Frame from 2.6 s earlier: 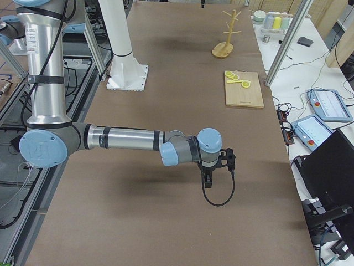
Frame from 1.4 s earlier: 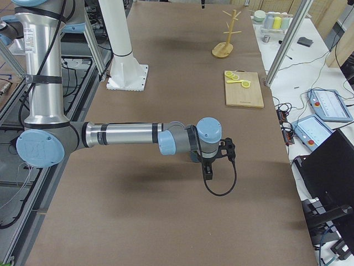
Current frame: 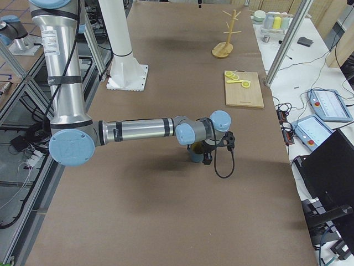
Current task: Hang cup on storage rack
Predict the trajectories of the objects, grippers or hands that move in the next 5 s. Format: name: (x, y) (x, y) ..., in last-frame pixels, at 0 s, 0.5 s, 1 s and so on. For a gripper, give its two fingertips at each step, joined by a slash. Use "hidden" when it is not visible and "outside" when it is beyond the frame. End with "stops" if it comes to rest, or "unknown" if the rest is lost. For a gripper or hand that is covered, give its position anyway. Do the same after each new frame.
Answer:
dark teal cup: (197, 152) (197, 152) (197, 152) (197, 152) (197, 152) (197, 151) (200, 125) (198, 104) (193, 87) (190, 75) (190, 76)
robot's left gripper: (199, 5)/(198, 9) (199, 5)/(199, 9) (199, 5)/(198, 9) (199, 5)/(198, 9) (199, 5)/(198, 9) (199, 5)/(198, 9) (199, 5)/(199, 9) (200, 5)/(199, 9) (200, 5)/(199, 9) (200, 5)/(200, 9) (199, 15)/(198, 17)
robot's right gripper: (203, 146)/(204, 162) (208, 147)/(209, 162) (206, 139)/(207, 154) (199, 145)/(200, 159) (196, 150)/(196, 161) (196, 154)/(196, 156) (199, 135)/(199, 135) (194, 93)/(194, 94) (188, 75)/(188, 76) (187, 76)/(187, 77) (192, 68)/(189, 76)

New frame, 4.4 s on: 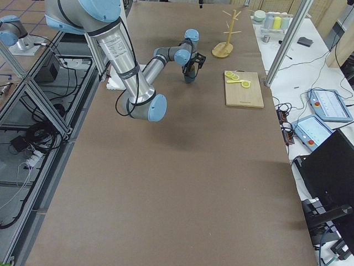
dark teal cup: (190, 74) (190, 76) (190, 76) (190, 76) (190, 76) (190, 76) (190, 76) (190, 76) (190, 73) (190, 71) (204, 57)
robot's left gripper: (200, 5)/(200, 9) (200, 11)/(199, 14) (194, 27)/(192, 29) (191, 47)/(187, 48) (189, 59)/(184, 61) (187, 65)/(182, 67) (188, 67)/(183, 70) (187, 70)/(182, 72) (185, 71)/(183, 72) (184, 68)/(182, 69) (194, 56)/(194, 56)
robot's right gripper: (187, 76)/(187, 76) (190, 70)/(187, 76) (197, 76)/(194, 87) (202, 99)/(201, 111) (203, 114)/(203, 127) (204, 119)/(204, 132) stops

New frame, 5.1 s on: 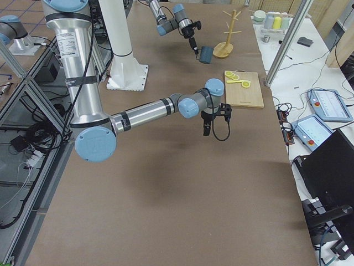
dark teal cup: (206, 55) (219, 41) (232, 27) (234, 24) (234, 23) (234, 22) (234, 22) stops
robot's left gripper: (197, 54)/(197, 53) (215, 36)/(216, 35) (225, 26)/(227, 24) (227, 21)/(229, 19) (228, 19)/(229, 16) (226, 19)/(228, 17) (226, 20)/(228, 18) (224, 21)/(228, 17) (218, 19)/(224, 11) (207, 20)/(213, 8) (206, 18)/(206, 13)

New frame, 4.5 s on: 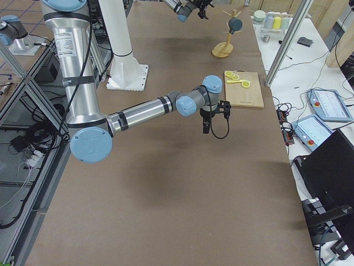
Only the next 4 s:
robot's left gripper: (207, 20)/(212, 9) (206, 17)/(206, 13) (210, 10)/(208, 14) (209, 2)/(208, 7) outside/(202, 3) outside/(191, 4) (193, 0)/(191, 5) (196, 1)/(195, 5) (195, 2)/(194, 5)
robot's right gripper: (205, 119)/(205, 133) (210, 123)/(210, 138) (209, 142)/(211, 158) (202, 158)/(204, 177) (195, 164)/(197, 183) (192, 165)/(193, 184) (191, 164)/(193, 183) (192, 162)/(194, 182) (194, 159)/(197, 179)

